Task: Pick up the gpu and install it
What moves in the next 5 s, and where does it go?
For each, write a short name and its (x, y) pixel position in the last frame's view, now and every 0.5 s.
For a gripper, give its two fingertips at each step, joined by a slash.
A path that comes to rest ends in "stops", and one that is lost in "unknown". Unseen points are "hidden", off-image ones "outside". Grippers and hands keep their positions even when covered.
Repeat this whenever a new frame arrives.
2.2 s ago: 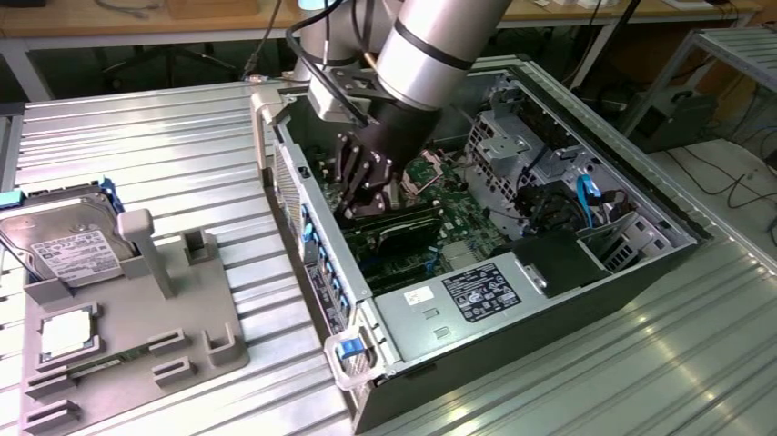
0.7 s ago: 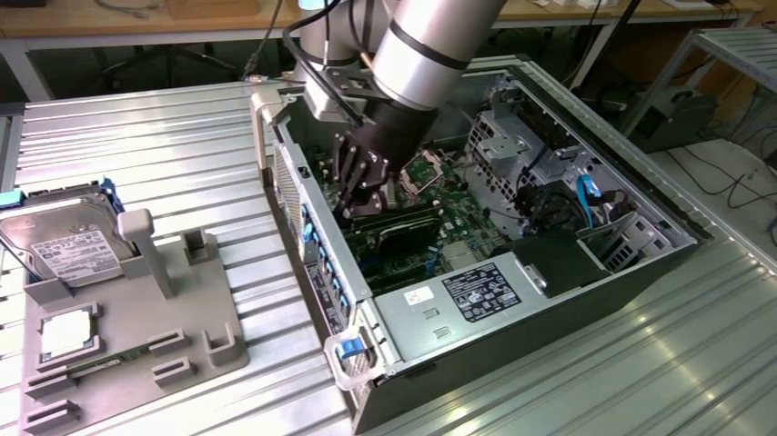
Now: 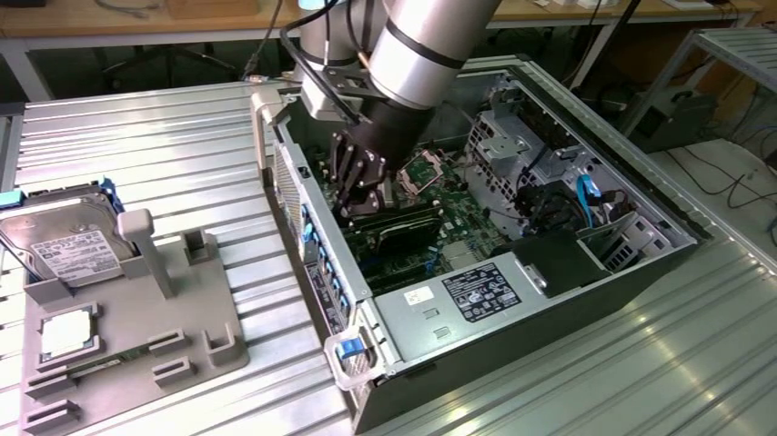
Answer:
gripper: (335, 224)/(335, 224) (334, 223)/(334, 223) (333, 222)/(334, 223) (335, 220)/(335, 221) (336, 217)/(336, 217) (340, 217)/(340, 218) (348, 218)/(348, 218) (351, 219)/(352, 219) stops

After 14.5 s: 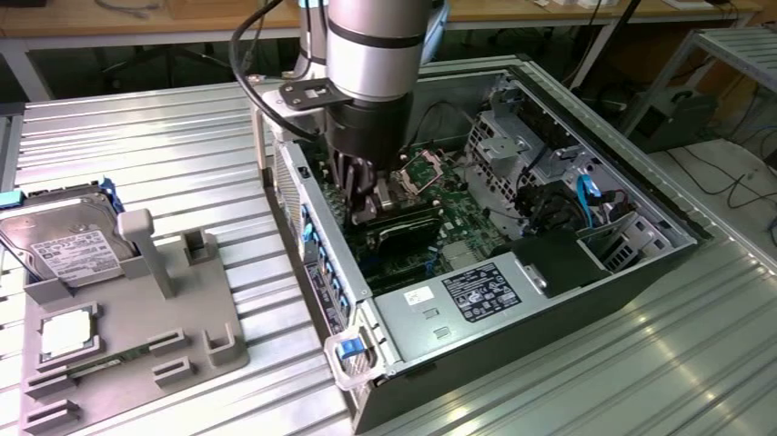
gripper: (355, 230)/(355, 230) (352, 243)/(352, 244) (344, 235)/(344, 235) (350, 235)/(350, 236) (351, 233)/(351, 233) (348, 227)/(348, 228) (344, 225)/(344, 226) (342, 225)/(342, 225) stops

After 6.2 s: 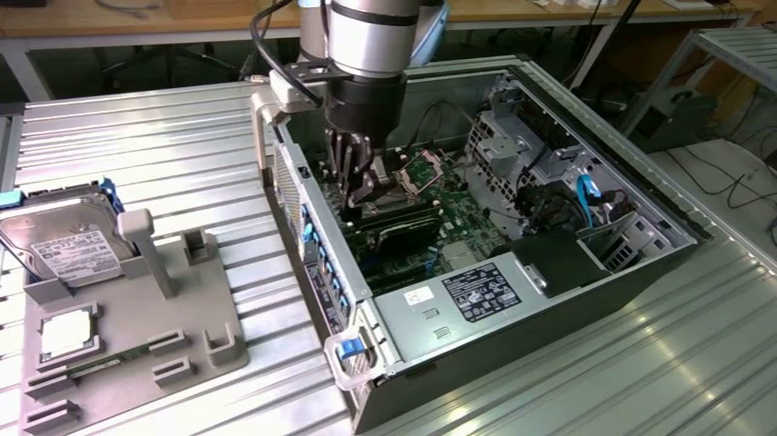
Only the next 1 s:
gripper: (351, 217)/(352, 218) (363, 214)/(363, 215) (373, 212)/(373, 213)

